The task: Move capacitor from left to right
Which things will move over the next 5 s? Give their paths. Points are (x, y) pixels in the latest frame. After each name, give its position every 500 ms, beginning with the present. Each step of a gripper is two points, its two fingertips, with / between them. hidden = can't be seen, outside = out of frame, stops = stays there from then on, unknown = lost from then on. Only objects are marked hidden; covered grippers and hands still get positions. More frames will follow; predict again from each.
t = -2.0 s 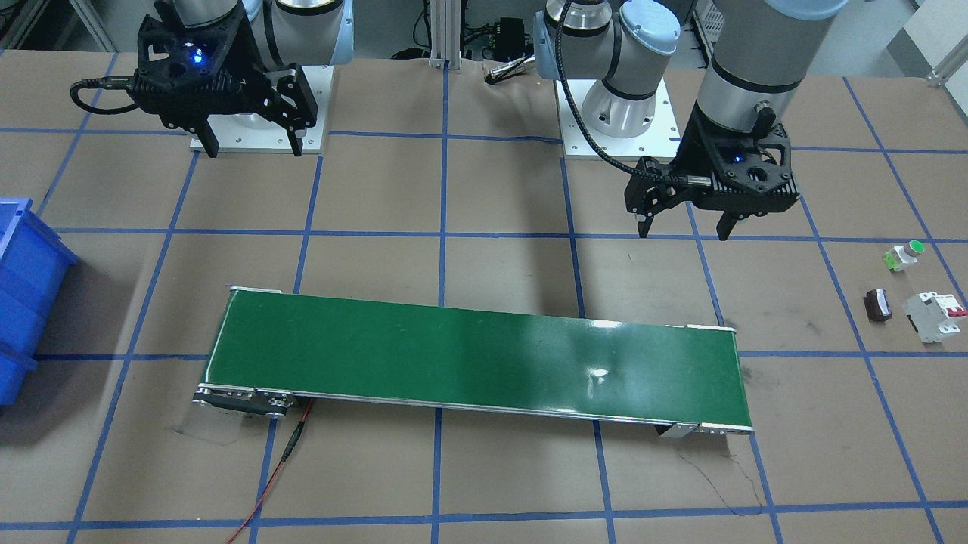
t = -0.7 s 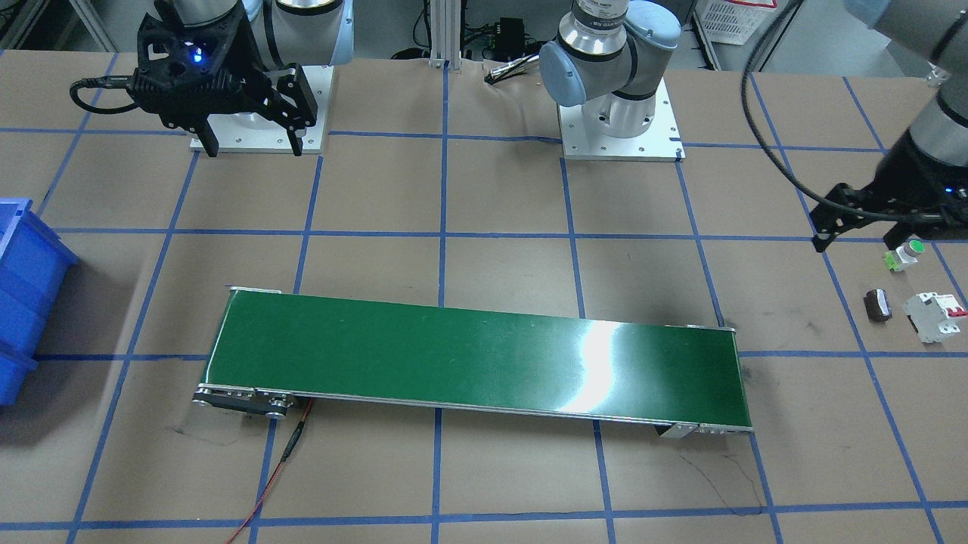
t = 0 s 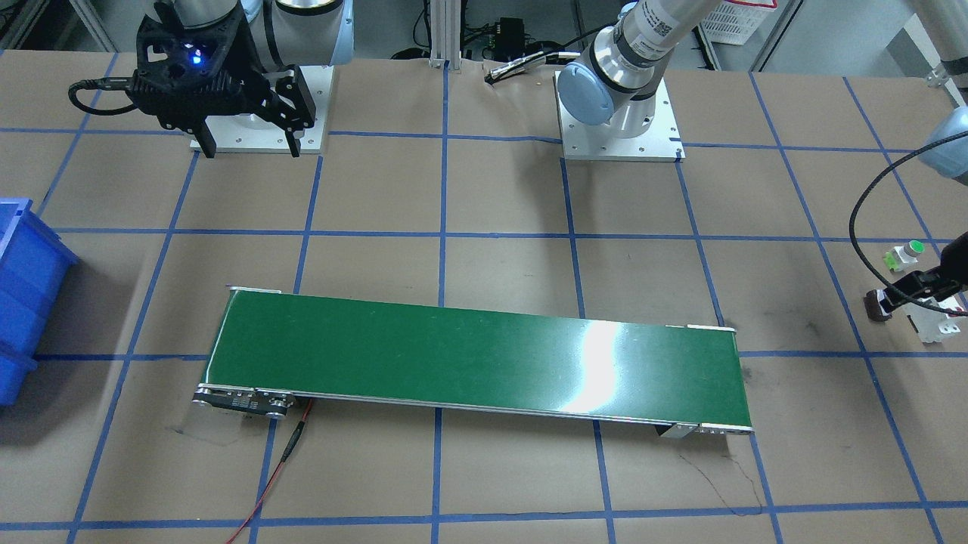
small dark cylindrical capacitor: (877, 305) (877, 305) (877, 305) (877, 305) (877, 305) (878, 297) (875, 289) (825, 336) (786, 357) (752, 364) (719, 371)
robot's left gripper: (934, 296)/(887, 306) (906, 308)/(863, 317) (903, 303)/(857, 309) (900, 307)/(853, 306) (891, 311)/(847, 306) (875, 309)/(856, 307) (883, 290)/(866, 288) (850, 332)/(827, 329) (777, 378)/(754, 373) (734, 390)/(714, 386) (722, 378)/(700, 377)

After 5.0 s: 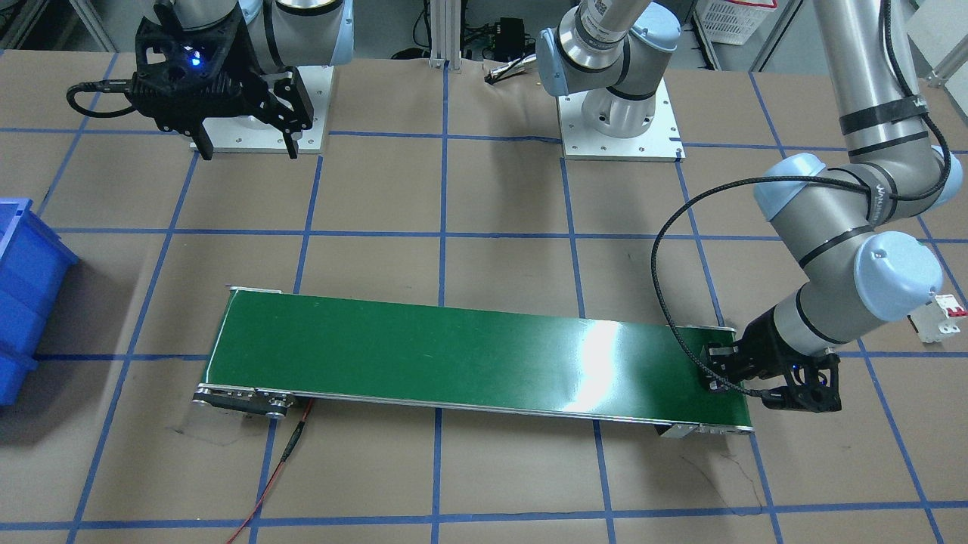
small dark cylindrical capacitor: (717, 372) (686, 370) (658, 368) (634, 367) (606, 364) (578, 362) (546, 360) (511, 357) (479, 354) (451, 351) (422, 349)
robot's left gripper: (722, 376)/(699, 375) (763, 331)/(706, 332) (865, 297)/(804, 298) (950, 259)/(897, 266) (957, 261)/(903, 272) (870, 267)/(804, 278) (773, 270)/(700, 269) (734, 271)/(660, 265) stops
robot's right gripper: (294, 154)/(215, 155) (294, 156)/(215, 157) (295, 158)/(216, 160) (295, 162)/(217, 164) (295, 221)/(218, 223) (281, 293)/(209, 297) (280, 315)/(214, 320) (292, 315)/(229, 321) (306, 319)/(245, 327) stops

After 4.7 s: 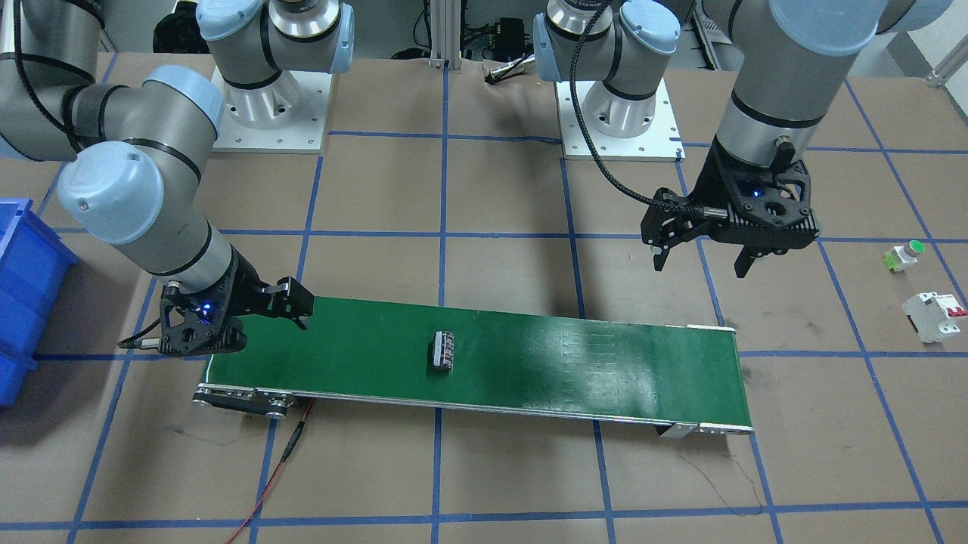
small dark cylindrical capacitor: (442, 351) (412, 348) (383, 345) (354, 342) (324, 340) (294, 338) (269, 338) (254, 337) hidden hidden hidden
robot's right gripper: (306, 322)/(245, 329) (306, 323)/(245, 329) (314, 324)/(255, 331) (323, 330)/(265, 338) (328, 337)/(272, 345) (315, 340)/(259, 346) (286, 339)/(257, 343) (219, 344)/(194, 346) (8, 319)/outside outside outside

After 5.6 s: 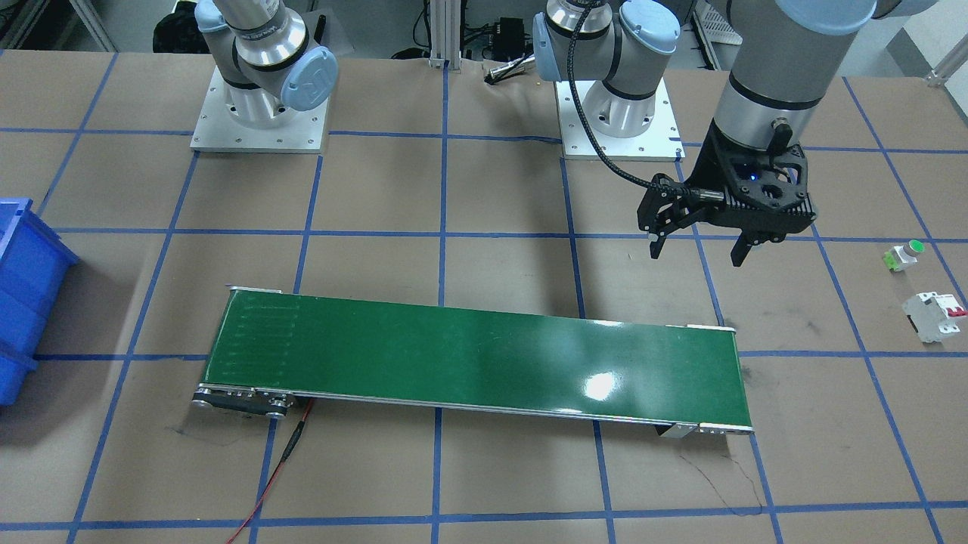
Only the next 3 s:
robot's left gripper: (729, 262)/(655, 255) (729, 262)/(655, 255) (727, 265)/(653, 260) (725, 266)/(651, 261) (724, 266)/(651, 260) (722, 267)/(649, 261) (704, 268)/(632, 261)
robot's right gripper: outside (53, 201)/outside (217, 184)/(134, 189) (243, 175)/(162, 179) stops

